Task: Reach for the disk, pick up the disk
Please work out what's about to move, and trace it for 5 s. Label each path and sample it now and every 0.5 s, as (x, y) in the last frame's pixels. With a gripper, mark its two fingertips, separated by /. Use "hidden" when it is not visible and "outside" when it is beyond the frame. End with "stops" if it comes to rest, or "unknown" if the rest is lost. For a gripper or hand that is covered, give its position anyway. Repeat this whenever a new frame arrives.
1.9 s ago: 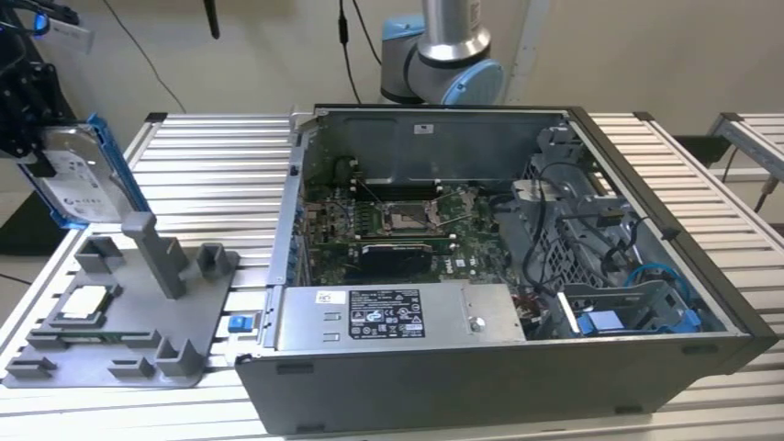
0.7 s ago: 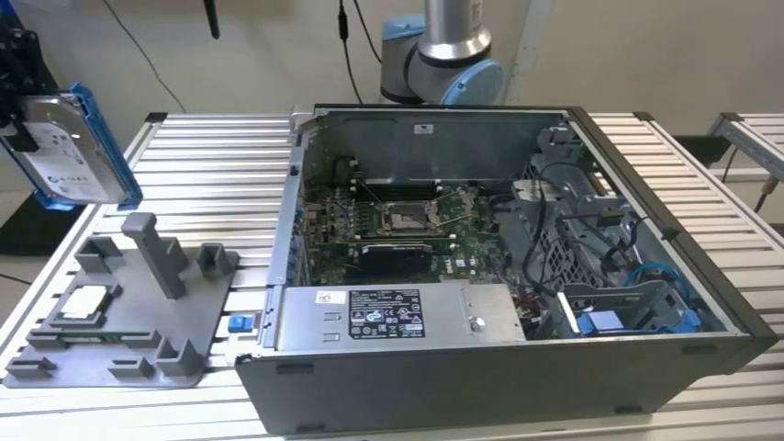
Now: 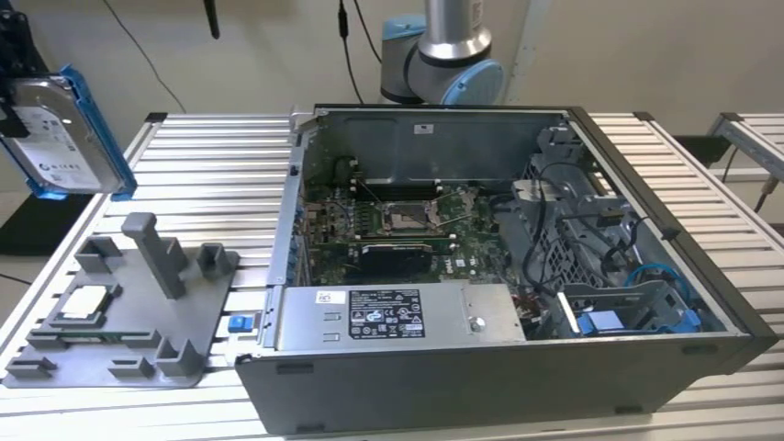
hard disk in blue caddy: (56, 135) (50, 124) (43, 113) (37, 100) (31, 89) (30, 86) (32, 85) (39, 85) (40, 82) (33, 65) (31, 54)
gripper: (32, 127)/(32, 127) (24, 115)/(24, 115) (15, 102)/(15, 102) (8, 91)/(8, 91) (2, 82)/(2, 82) outside outside (10, 78)/(10, 78) (14, 76)/(14, 76) outside outside

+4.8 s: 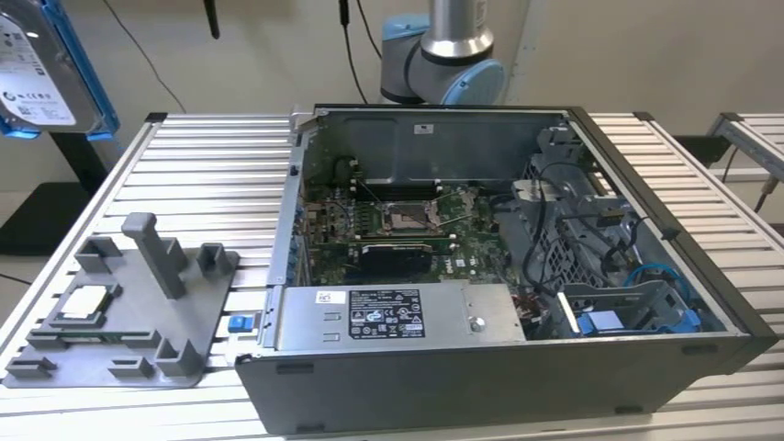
hard disk in blue caddy: (27, 54) (36, 54) (52, 54) (77, 54) (101, 54) (125, 54) (149, 54) (170, 54) (191, 54) (217, 54) (243, 54)
gripper: outside outside (20, 46)/(20, 46) (46, 46)/(46, 46) (72, 46)/(72, 46) (98, 47)/(98, 47) (123, 47)/(123, 47) (149, 47)/(149, 47) (173, 47)/(173, 47) (198, 47)/(198, 47) (223, 47)/(223, 47)

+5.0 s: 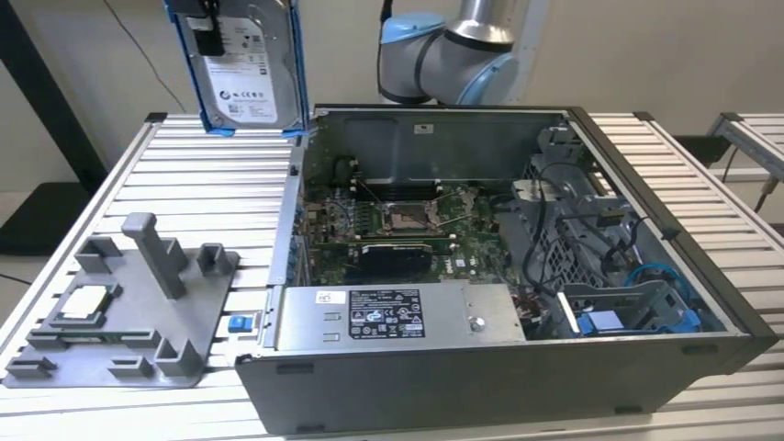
hard disk in blue caddy: (243, 54) (267, 54) (290, 54) (317, 54) (338, 54) (356, 54) (372, 54) (382, 54) (391, 54) stops
gripper: (223, 47)/(223, 47) (247, 47)/(247, 47) (271, 48)/(271, 48) (293, 48)/(293, 48) (314, 48)/(314, 48) (333, 48)/(333, 48) (350, 48)/(350, 48) (361, 48)/(361, 48) (370, 48)/(370, 48) stops

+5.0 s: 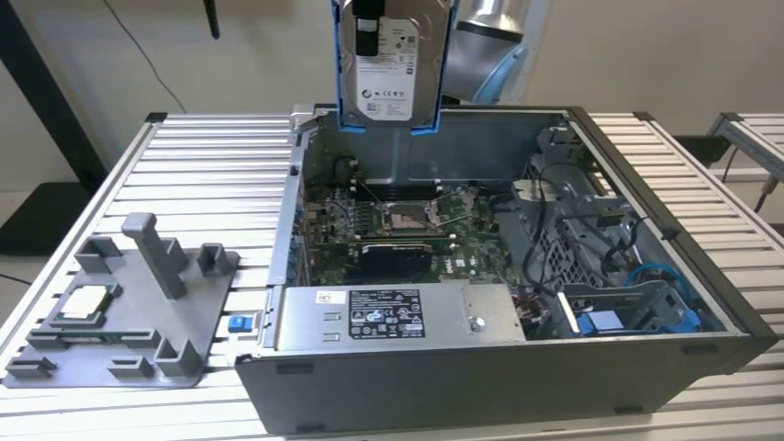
hard disk in blue caddy: (392, 54) (395, 54) (404, 54) (419, 54) (432, 54) (444, 54) (454, 54) (464, 54) (471, 54) (480, 54) (490, 54)
gripper: (371, 48)/(371, 48) (372, 48)/(372, 48) (384, 48)/(384, 48) (400, 48)/(400, 48) (412, 49)/(412, 49) (424, 49)/(424, 49) (433, 49)/(433, 49) (441, 49)/(441, 49) (449, 49)/(449, 49) (458, 49)/(458, 49) (470, 49)/(470, 49)

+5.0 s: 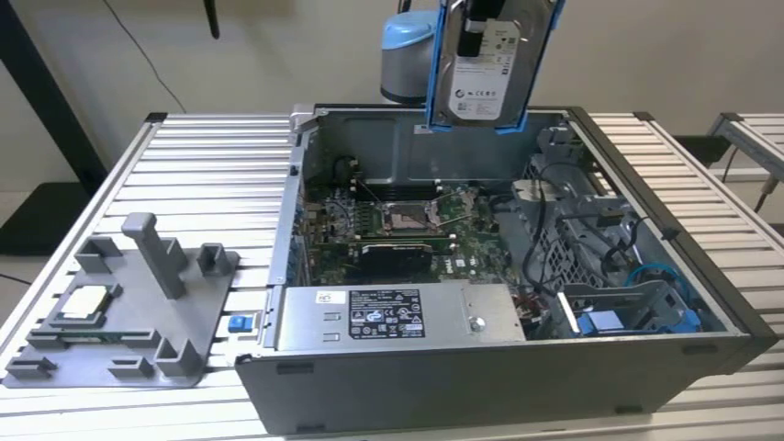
hard disk in blue caddy: (490, 54) (493, 54) (496, 54) (501, 54) (506, 54) (511, 54) (512, 54) (515, 54) (524, 54) (537, 54) (548, 54)
gripper: (470, 49)/(470, 49) (473, 49)/(473, 49) (474, 49)/(474, 49) (479, 49)/(479, 49) (487, 49)/(487, 49) (490, 49)/(490, 49) (490, 49)/(490, 49) (490, 49)/(490, 49) (499, 50)/(499, 50) (514, 50)/(514, 50) (529, 50)/(529, 50)

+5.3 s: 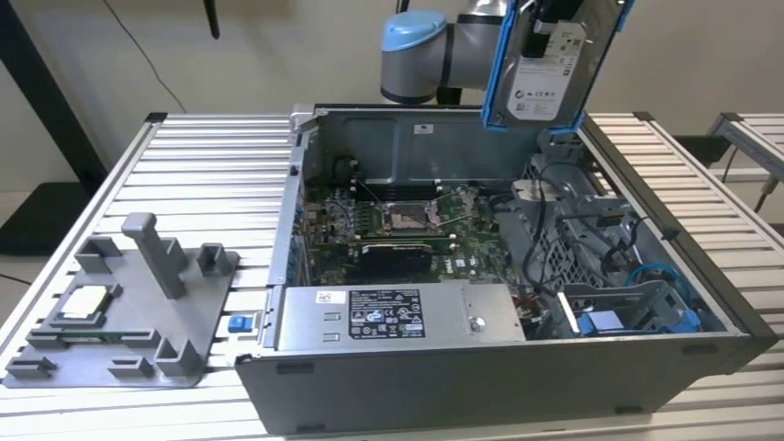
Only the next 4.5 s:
hard disk in blue caddy: (554, 54) (563, 59) (571, 65) (579, 70) (587, 76) (597, 82) (609, 88) (621, 94) (632, 100) (645, 110)
gripper: (536, 50)/(536, 50) (543, 54)/(543, 54) (549, 59)/(549, 59) (555, 65)/(555, 65) (562, 70)/(562, 70) (572, 76)/(572, 76) (583, 81)/(583, 81) (594, 87)/(594, 87) (604, 95)/(604, 95) (614, 104)/(614, 104)

